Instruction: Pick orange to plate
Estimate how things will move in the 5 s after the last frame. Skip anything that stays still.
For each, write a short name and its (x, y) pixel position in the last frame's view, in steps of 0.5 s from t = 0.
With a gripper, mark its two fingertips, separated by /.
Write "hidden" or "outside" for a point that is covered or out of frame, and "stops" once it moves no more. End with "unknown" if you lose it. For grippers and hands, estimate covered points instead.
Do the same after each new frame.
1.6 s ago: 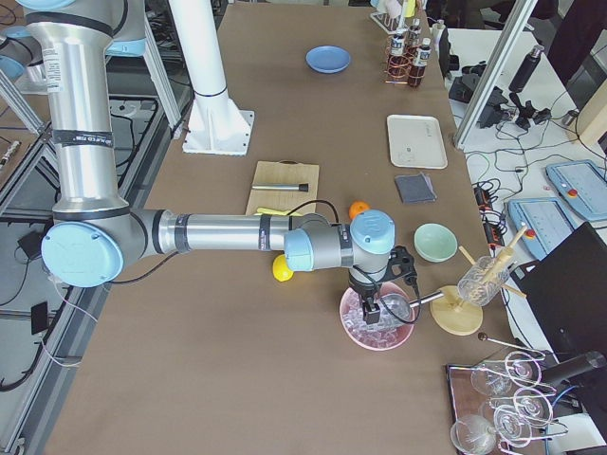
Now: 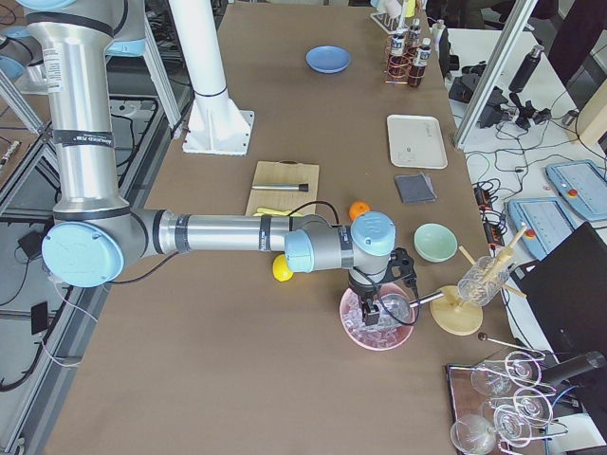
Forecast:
left gripper: outside outside outside outside outside outside (332, 24)/(332, 20) (334, 36)/(334, 33) (335, 42)/(335, 39) (335, 48)/(335, 45) (335, 50)/(335, 48)
right gripper: (372, 324)/(369, 315) (371, 324)/(369, 314) (371, 323)/(368, 314) (370, 323)/(367, 314) (368, 320)/(365, 310) (367, 314)/(364, 304) (365, 308)/(363, 298) stops

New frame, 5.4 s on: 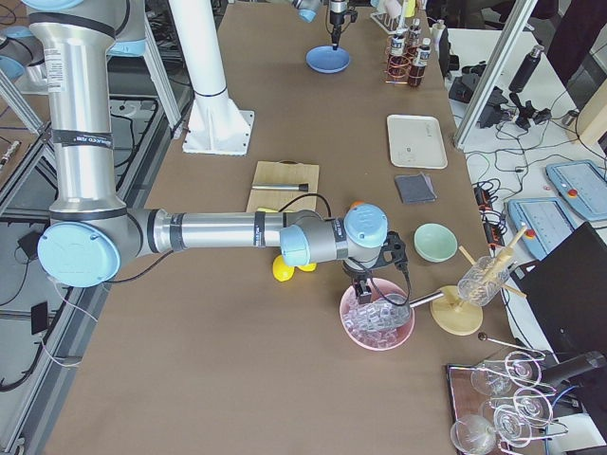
blue plate: (328, 59) (330, 60) (337, 63) (343, 70) (336, 92) (328, 115) (323, 130) stops
orange: (359, 212) (359, 212) (359, 212) (359, 212) (359, 212) (359, 212) (359, 213) (357, 207) (347, 174) (337, 142) (332, 137)
left gripper: (335, 50)/(335, 48) (336, 50)/(336, 48) (340, 53)/(340, 51) (343, 59)/(343, 58) (335, 81)/(335, 79) (326, 102)/(326, 100) (321, 117)/(321, 115) (322, 114)/(322, 112) (327, 102)/(327, 99) (332, 90)/(332, 85) (334, 88)/(334, 83)
right gripper: (364, 303)/(362, 295) (368, 294)/(365, 286) (373, 264)/(370, 256) (377, 235)/(375, 227) (372, 228)/(369, 219) (366, 222)/(363, 212) (363, 219)/(358, 207) (363, 216)/(357, 202) (350, 183)/(346, 169) (337, 150)/(336, 136) (330, 145)/(330, 131)

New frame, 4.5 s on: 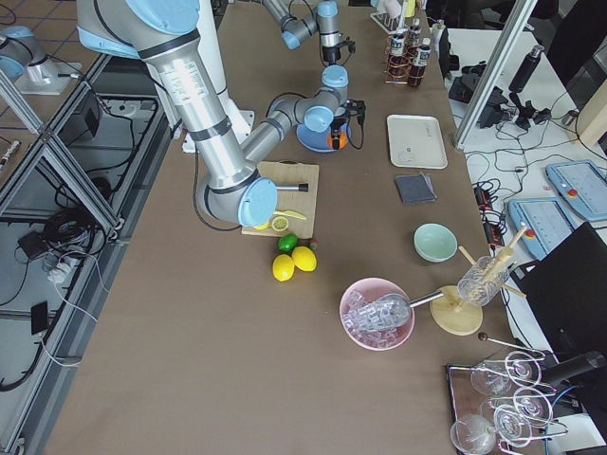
orange: (337, 139) (331, 137) (326, 134) (320, 131) stops
left gripper: (333, 89)/(333, 84) (334, 88)/(334, 83) (335, 87)/(335, 82) (337, 85)/(337, 81) (342, 78)/(342, 74) (347, 63)/(347, 59) (350, 15)/(350, 11) outside outside outside outside
right gripper: (336, 148)/(336, 134) (330, 145)/(330, 131) (324, 142)/(324, 128) (318, 139)/(318, 125) (324, 139)/(324, 128) (336, 155)/(336, 145) (368, 234)/(366, 226) (357, 300)/(354, 290) (349, 344)/(347, 333) stops

